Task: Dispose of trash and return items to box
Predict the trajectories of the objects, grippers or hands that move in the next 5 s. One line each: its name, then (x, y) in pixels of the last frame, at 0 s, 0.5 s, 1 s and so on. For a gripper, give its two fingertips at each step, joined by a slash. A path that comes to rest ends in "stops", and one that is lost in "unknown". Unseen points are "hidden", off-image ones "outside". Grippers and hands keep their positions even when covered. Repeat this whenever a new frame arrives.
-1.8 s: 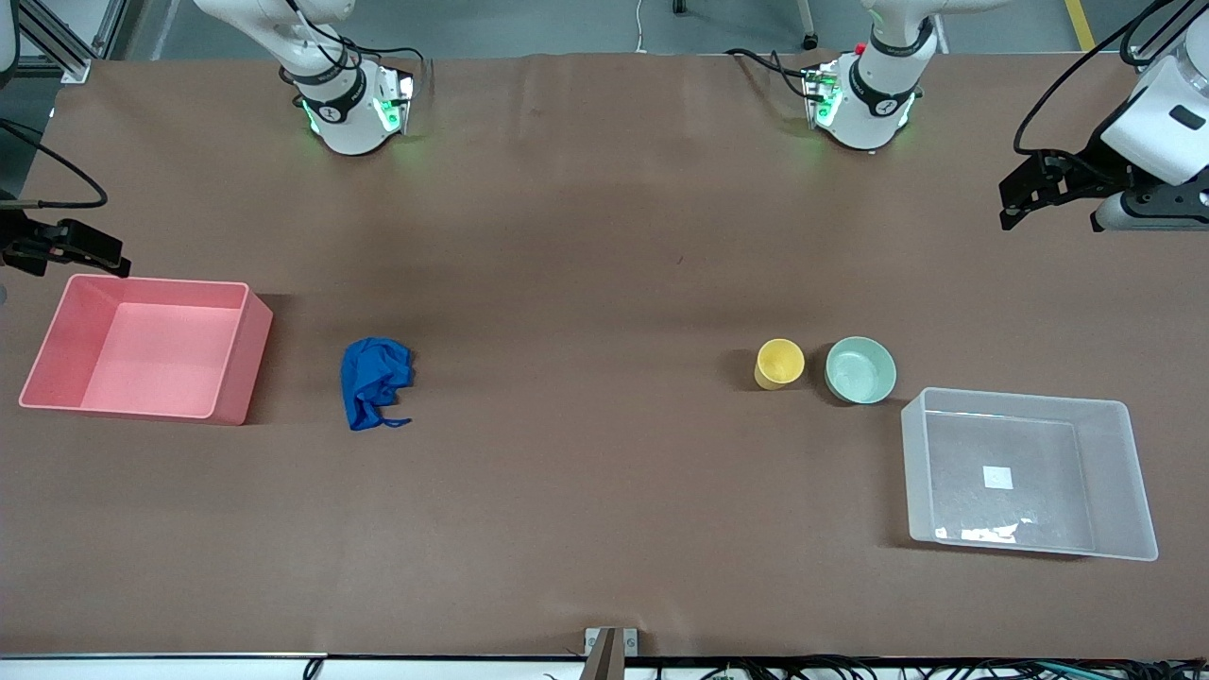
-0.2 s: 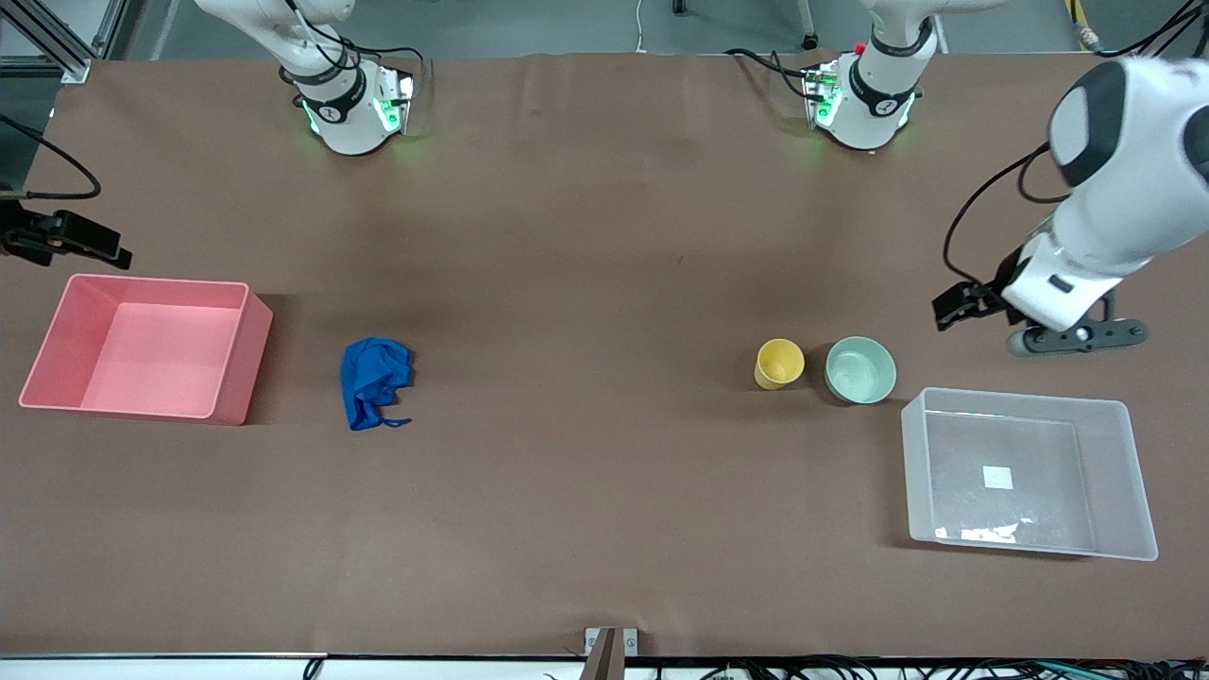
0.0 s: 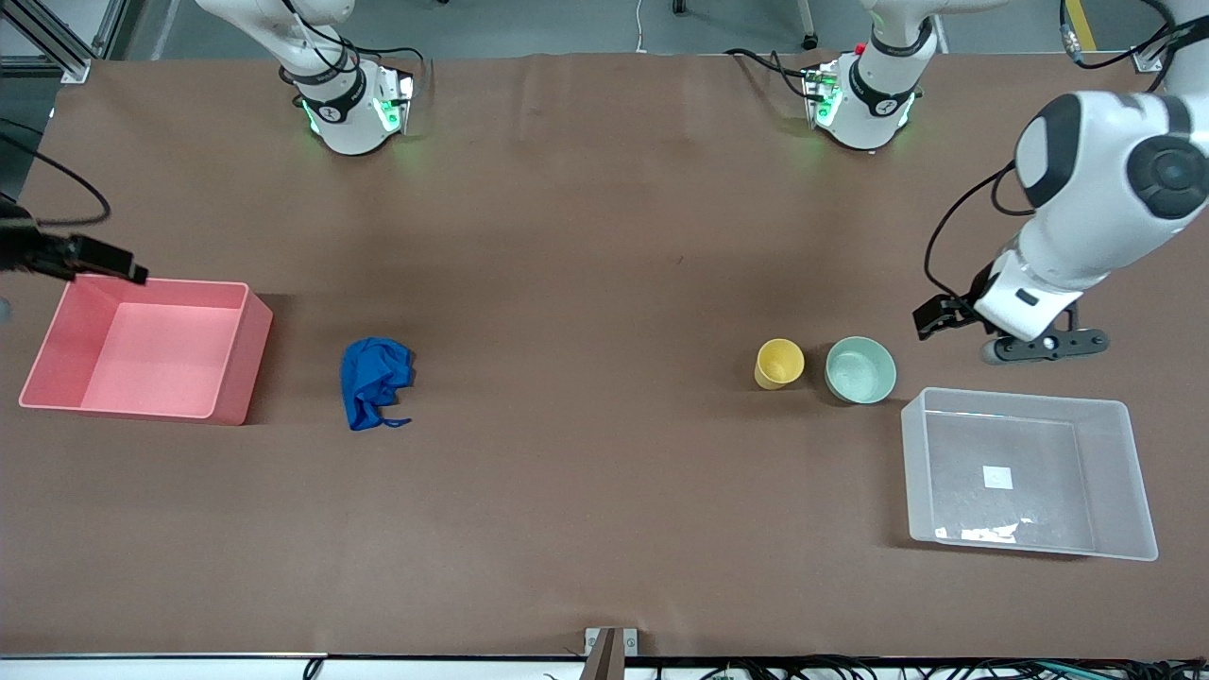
crumpled blue cloth: (376, 382) (376, 382) (376, 382) (376, 382) (374, 381) (356, 376) (338, 371) (260, 353) (176, 338) (148, 350) (185, 380)
pale green bowl: (859, 370) (859, 370) (859, 370) (859, 371) (862, 378) (914, 400) (966, 423) (986, 442) (989, 456) (980, 461) (977, 461)
robot's left gripper: (922, 335)/(982, 330) (892, 353)/(940, 348) (877, 366)/(909, 362) (871, 373)/(892, 370) (886, 378)/(887, 378) (921, 383)/(923, 383) (994, 422)/(996, 422) (1042, 455)/(1044, 455) (1021, 465)/(1023, 465) (1008, 467)/(1018, 468) (1003, 463)/(1052, 470)
robot's right gripper: (80, 277)/(145, 280) (234, 369)/(288, 374) (308, 385)/(358, 388) (333, 388)/(381, 389) (359, 382)/(384, 383) (368, 376)/(375, 377) (336, 376)/(344, 377) (248, 351)/(256, 352) (170, 339)/(178, 340) (107, 338)/(117, 340) (112, 351)/(136, 355)

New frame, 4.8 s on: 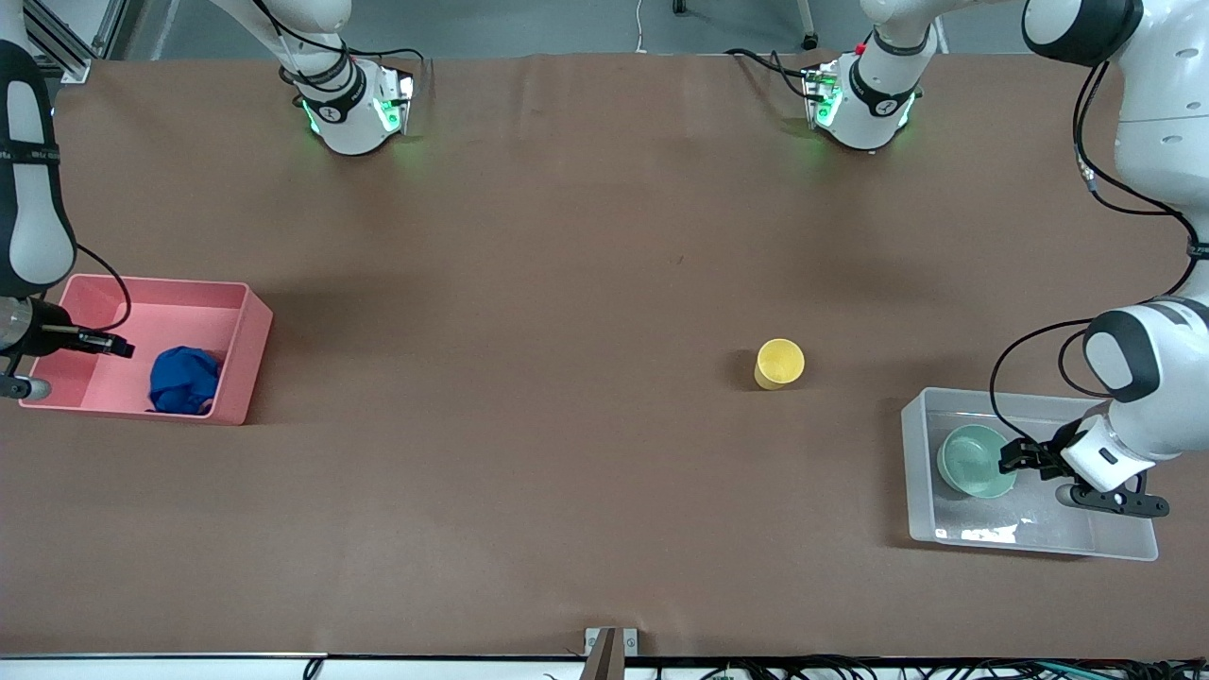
yellow cup: (778, 363) (778, 363) (778, 363) (778, 363) (778, 363) (789, 373) (804, 388) (884, 412) (985, 423) (1005, 434) (989, 446)
robot's left gripper: (1003, 469)/(1041, 475) (980, 436)/(1038, 438) (885, 388)/(941, 382) (810, 367)/(862, 354) (786, 357)/(825, 346) (793, 358)/(802, 355) (815, 381)/(816, 380) (905, 410)/(907, 409) (1013, 425)/(1015, 425) (1042, 439)/(1043, 439) (1008, 450)/(1010, 450)
robot's right gripper: (115, 349)/(130, 351) (73, 356)/(123, 365) (32, 348)/(92, 361) (71, 324)/(134, 342) (39, 269)/(108, 287) (36, 258)/(105, 275) (44, 236)/(113, 252) (81, 223)/(149, 236) (74, 220)/(142, 234) (25, 217)/(104, 234) (37, 224)/(117, 239)

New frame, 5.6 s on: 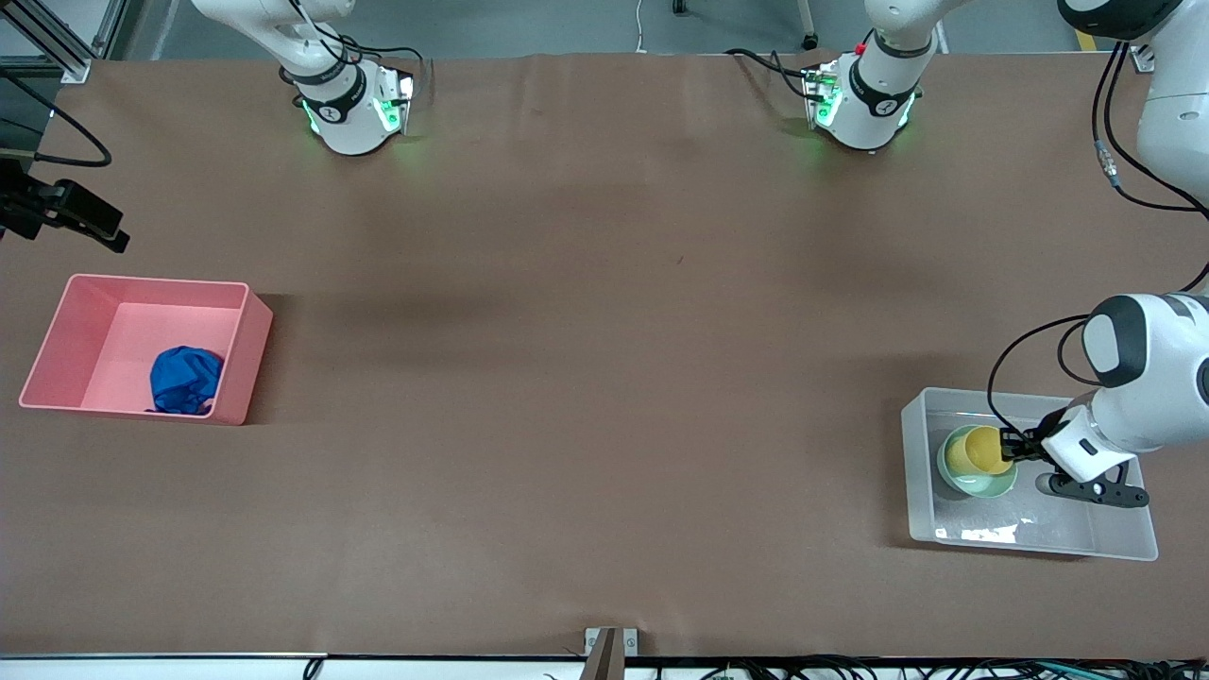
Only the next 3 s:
robot's left gripper: (1004, 457)/(1009, 458) (1009, 462)/(1036, 466) (1023, 445)/(1088, 455) (1027, 406)/(1101, 407) (1036, 340)/(1119, 342) (1019, 269)/(1102, 270) (1010, 234)/(1091, 233)
robot's right gripper: (40, 232)/(121, 244) (38, 244)/(118, 250) (50, 251)/(129, 253) stops

